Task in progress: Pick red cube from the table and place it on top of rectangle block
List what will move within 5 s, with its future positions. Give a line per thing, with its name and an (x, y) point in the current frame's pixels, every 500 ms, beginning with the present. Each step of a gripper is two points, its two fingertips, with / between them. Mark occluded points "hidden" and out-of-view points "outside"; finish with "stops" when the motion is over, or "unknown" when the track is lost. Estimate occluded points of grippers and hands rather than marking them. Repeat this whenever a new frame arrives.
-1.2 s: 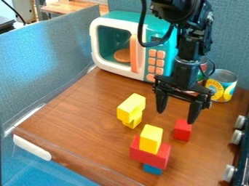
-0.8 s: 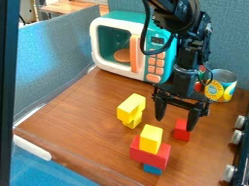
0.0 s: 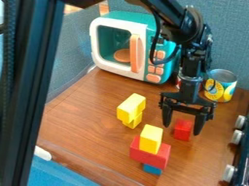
red cube: (182, 130) (180, 117) (177, 105) (175, 93) (162, 91) (146, 92) (131, 92) (130, 94) stops
black robot gripper: (166, 127)/(196, 135) (165, 116)/(193, 123) (164, 105)/(190, 111) (162, 95)/(187, 99) (150, 93)/(173, 98) (135, 93)/(156, 99) (121, 93)/(140, 99) (120, 95)/(138, 100) (119, 95)/(140, 101) (120, 92)/(146, 98) (123, 81)/(150, 88)

